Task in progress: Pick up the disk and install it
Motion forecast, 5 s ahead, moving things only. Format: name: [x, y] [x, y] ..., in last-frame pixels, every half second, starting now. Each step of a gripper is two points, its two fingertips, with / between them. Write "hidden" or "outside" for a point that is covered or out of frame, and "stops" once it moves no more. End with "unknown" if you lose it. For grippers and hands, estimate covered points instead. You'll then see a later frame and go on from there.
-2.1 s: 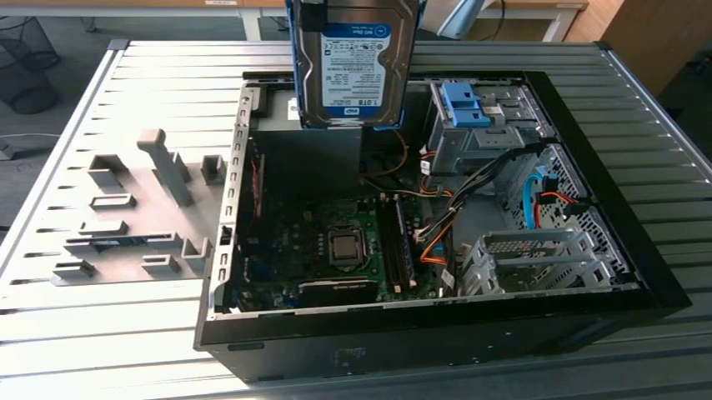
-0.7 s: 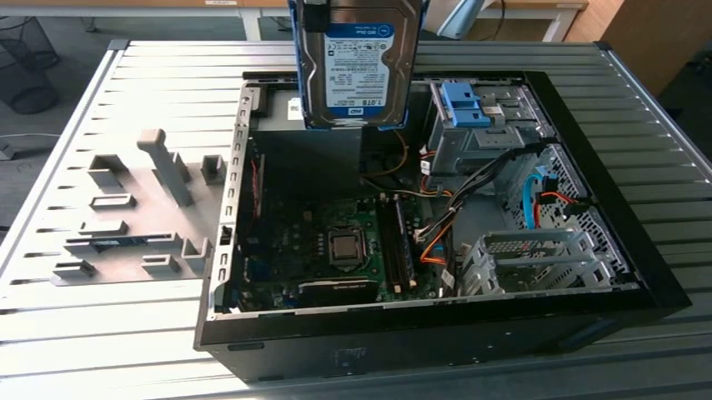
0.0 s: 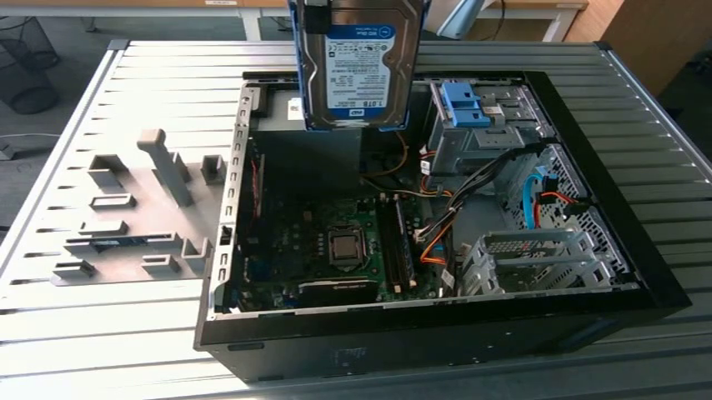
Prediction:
hard drive in blue caddy: [358, 52] [360, 58] [361, 65] [361, 73] [362, 82] [363, 91] [364, 99] [366, 104] stops
gripper: [327, 19]/[328, 35] [328, 23]/[328, 39] [328, 29]/[329, 46] [329, 37]/[330, 54] [330, 44]/[331, 62] [331, 52]/[331, 70] [332, 63]/[333, 83] [332, 67]/[333, 87] stops

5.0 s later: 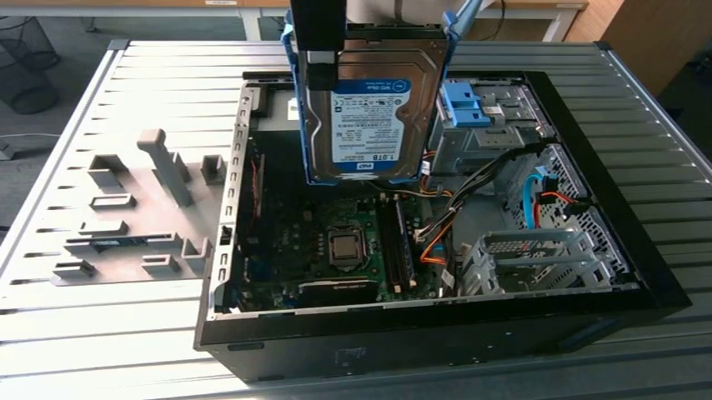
hard drive in blue caddy: [368, 107] [397, 107] [412, 107] [420, 111] [424, 121] [432, 127] [443, 128] [455, 130] [459, 132] [460, 135] [464, 139]
gripper: [337, 67]/[338, 87] [363, 67]/[365, 87] [384, 67]/[388, 87] [387, 72]/[391, 92] [390, 82]/[394, 104] [394, 88]/[399, 110] [413, 89]/[418, 111] [423, 89]/[429, 111] [423, 89]/[430, 111] [423, 90]/[430, 112] [426, 98]/[433, 121]

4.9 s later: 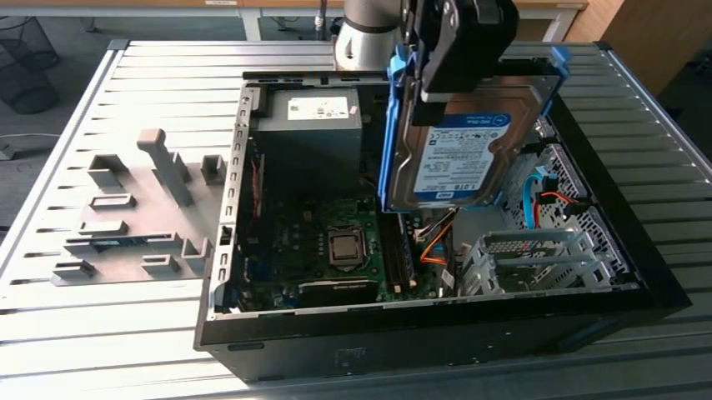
hard drive in blue caddy: [462, 138] [474, 145] [483, 148] [488, 148] [488, 148] [494, 148] [501, 148] [511, 148] [513, 148] [515, 151] [521, 157]
gripper: [425, 96]/[432, 119] [433, 104]/[440, 128] [451, 106]/[459, 129] [452, 106]/[461, 129] [452, 106]/[461, 129] [454, 106]/[463, 129] [465, 106]/[475, 129] [476, 106]/[485, 129] [477, 106]/[487, 129] [477, 107]/[487, 130] [483, 114]/[493, 138]

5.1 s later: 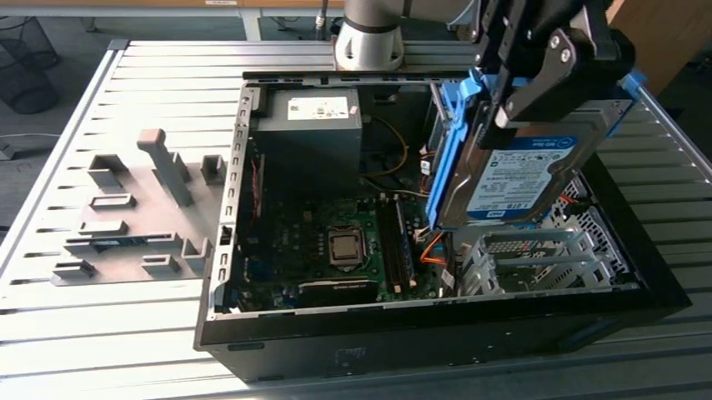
hard drive in blue caddy: [522, 159] [536, 169] [548, 173] [549, 173] [550, 173] [553, 174] [564, 177] [573, 182] [580, 186] stops
gripper: [485, 116]/[496, 140] [499, 125]/[511, 151] [513, 131]/[525, 156] [514, 131]/[527, 156] [514, 131]/[527, 156] [517, 131]/[530, 157] [530, 134]/[543, 159] [537, 141]/[551, 167] [549, 145]/[563, 171] [551, 144]/[564, 169] [556, 148]/[569, 174]

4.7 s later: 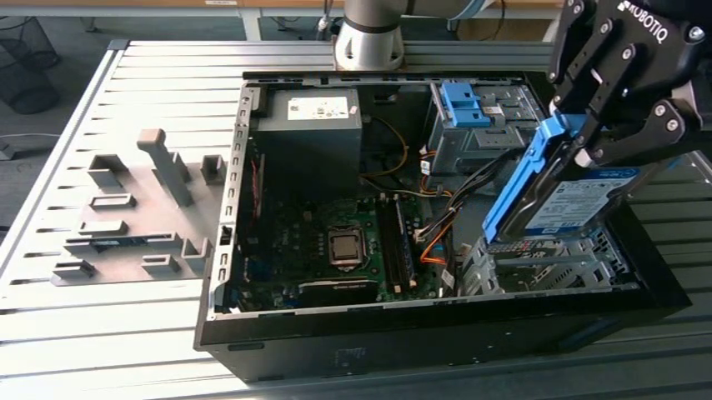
hard drive in blue caddy: [583, 184] [583, 188] [584, 192] [584, 195] [583, 198] [582, 201] [581, 203] [580, 204] [576, 208] [558, 228] [540, 248]
gripper: [553, 145]/[567, 170] [557, 150]/[570, 176] [557, 154]/[570, 180] [557, 156]/[570, 182] [556, 158]/[569, 184] [555, 161]/[567, 186] [553, 163]/[565, 189] [552, 165]/[565, 190] stops

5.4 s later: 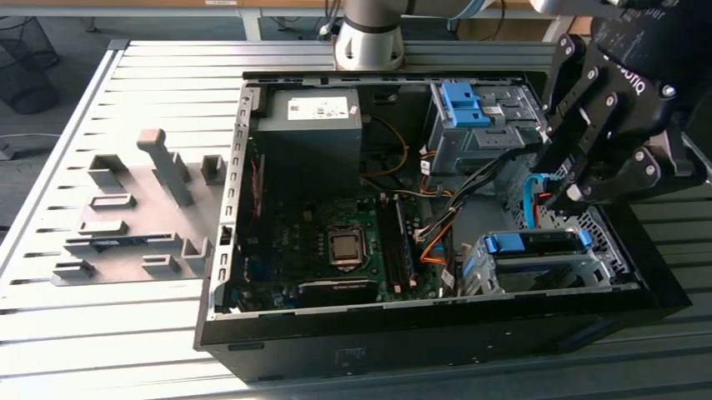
gripper: [546, 169]/[561, 200] [542, 176]/[555, 207] [541, 193]/[546, 203] [539, 204]/[540, 204] [535, 209]/[535, 210] [534, 211]/[534, 212] [533, 211]/[534, 212] [533, 212]/[534, 212] [540, 211]/[540, 212] [561, 211]/[561, 211] [578, 211]/[579, 211]

